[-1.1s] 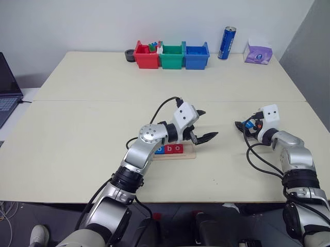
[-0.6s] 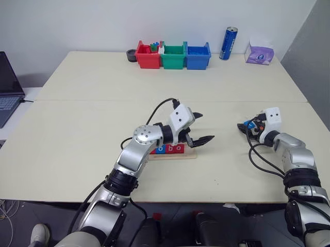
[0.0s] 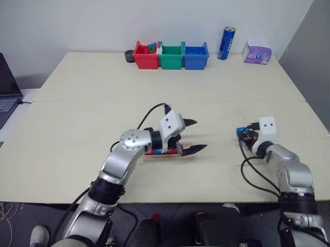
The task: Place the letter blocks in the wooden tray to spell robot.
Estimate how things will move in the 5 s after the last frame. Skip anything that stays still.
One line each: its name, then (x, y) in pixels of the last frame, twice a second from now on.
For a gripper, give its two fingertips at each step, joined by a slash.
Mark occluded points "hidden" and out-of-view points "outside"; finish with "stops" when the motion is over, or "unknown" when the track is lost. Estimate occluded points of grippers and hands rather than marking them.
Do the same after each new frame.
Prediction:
blue letter t block: (242, 131) (218, 153) (217, 154) (217, 154) (217, 154) (210, 153) (192, 143) (190, 147) stops
left gripper: (197, 122)/(207, 145) (186, 132)/(193, 157) (187, 131)/(195, 155) (186, 131)/(194, 155) (186, 132)/(193, 156) (184, 134)/(190, 158) (158, 133)/(162, 157) (156, 132)/(160, 157) (158, 132)/(161, 157) (158, 131)/(163, 156) (159, 131)/(164, 155)
right gripper: (237, 132)/(247, 128) (214, 156)/(223, 151) (209, 123)/(229, 117) (216, 158)/(220, 139) (213, 166)/(216, 147) (211, 159)/(213, 149) (193, 149)/(195, 139) (191, 152)/(193, 142) (192, 150)/(193, 142) (194, 145)/(195, 139) (196, 141)/(197, 136)

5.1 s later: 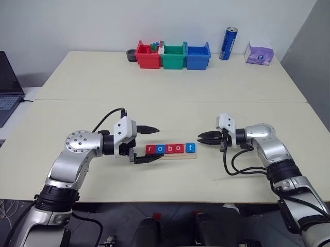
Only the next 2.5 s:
right gripper: (197, 140)/(197, 136) (195, 144)/(195, 142) (193, 145)/(193, 143) (192, 146)/(192, 145) (192, 149)/(192, 148) (193, 152)/(194, 150)

